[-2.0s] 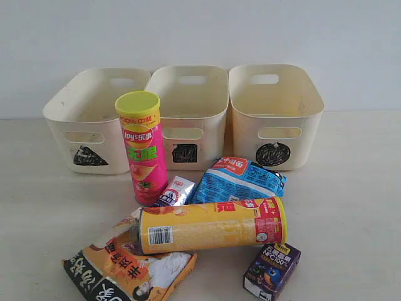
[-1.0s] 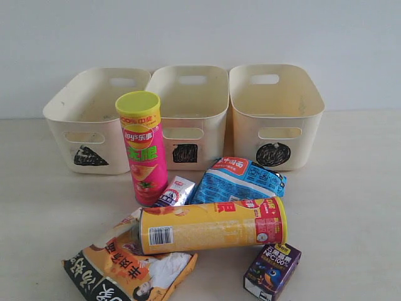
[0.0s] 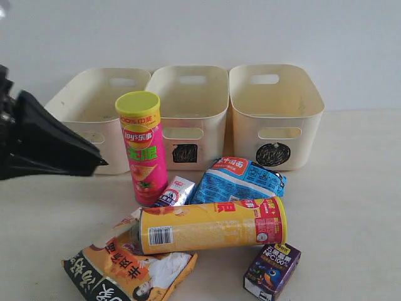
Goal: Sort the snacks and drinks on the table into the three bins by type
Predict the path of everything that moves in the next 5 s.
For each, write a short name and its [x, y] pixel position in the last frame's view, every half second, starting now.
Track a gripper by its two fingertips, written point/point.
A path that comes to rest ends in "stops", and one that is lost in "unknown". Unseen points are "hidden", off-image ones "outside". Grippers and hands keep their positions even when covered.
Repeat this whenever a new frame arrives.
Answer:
yellow chip can: [212, 226] [212, 226] [212, 226] [212, 226] [213, 228] [213, 205] [211, 140] [209, 76] [134, 30] [36, 3] [47, 8]
robot's left gripper: [85, 157]/[86, 159] [144, 175]/[149, 199] [194, 157]/[212, 210] [223, 178]/[233, 233] [231, 202]/[235, 255] [228, 223]/[232, 265] [224, 172]/[232, 214] [226, 39]/[264, 73] outside outside outside

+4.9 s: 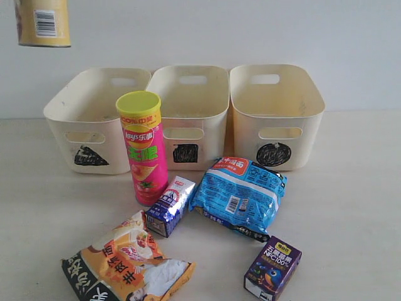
yellow chip can: [41, 3] [71, 28] [87, 65] [108, 108] [110, 124] stops
robot's left gripper: outside [61, 14]/[94, 12] [70, 52]/[109, 49] [68, 42]/[79, 42] [46, 22]/[48, 21] [37, 41]/[39, 40] [95, 122]/[98, 123] [101, 143]/[134, 155] [130, 186]/[162, 204] [129, 149]/[164, 161] [133, 136]/[167, 146]

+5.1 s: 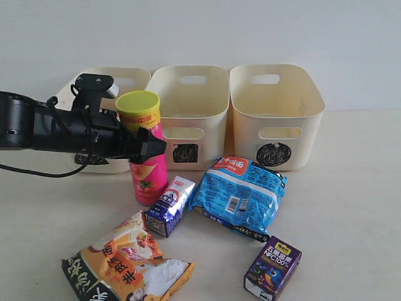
pink chip can: [144, 149] [109, 93] [73, 38] [1, 19] hidden [11, 3] [65, 22] [55, 45] [80, 59] [85, 87] [76, 87]
robot's left gripper: [135, 136]/[166, 146] [132, 107]/[159, 114] [71, 9]/[109, 15] outside outside outside [46, 20]/[73, 6] [42, 39]/[72, 32] [72, 48]/[101, 49] [69, 49]/[106, 52] [64, 9]/[79, 9]

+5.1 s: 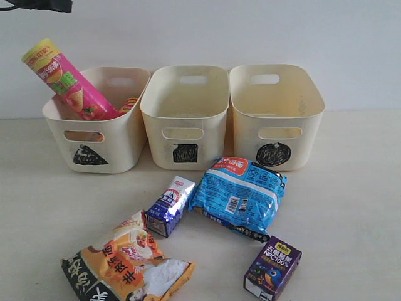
robot's left gripper: [67, 7]/[72, 7] outside outside outside stops
robot's right gripper: outside outside outside outside outside outside outside outside outside [385, 100]/[385, 100] [343, 159]/[344, 160]

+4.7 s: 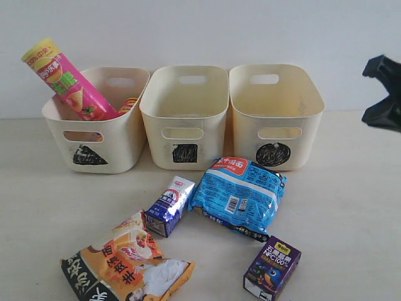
blue noodle packet: [239, 197] [239, 197] [239, 197] [239, 197] [237, 197] [236, 196] [233, 188] [234, 141] [286, 68] [303, 35] [286, 67]
robot's right gripper: [367, 114]/[368, 115] [330, 167]/[330, 167] [292, 201]/[302, 216] [277, 189]/[302, 221] [254, 189]/[280, 219] [238, 178]/[260, 205] [241, 179]/[248, 188] [242, 125]/[250, 133] [297, 46]/[308, 53] [314, 15]/[326, 21] [293, 52]/[304, 57]

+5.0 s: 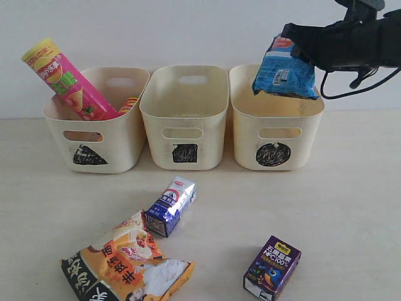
blue noodle packet: [286, 67] [285, 89] [284, 107] [284, 107] [284, 107] [284, 107] [284, 107] [284, 107] [284, 107] [284, 107] hidden
purple juice carton: [272, 269] [272, 269] [272, 269] [272, 269] [272, 269] [272, 269] [272, 269] [272, 269] [272, 269] [261, 236] [235, 154]
robot's right gripper: [293, 52]/[304, 57] [284, 41]/[328, 61] [286, 6]/[290, 8] [278, 71]/[278, 71] [308, 162]/[308, 162] [282, 231]/[282, 231] [268, 249]/[307, 229] [266, 233]/[321, 235] [260, 253]/[313, 271] [256, 253]/[286, 264] [218, 147]/[246, 149]

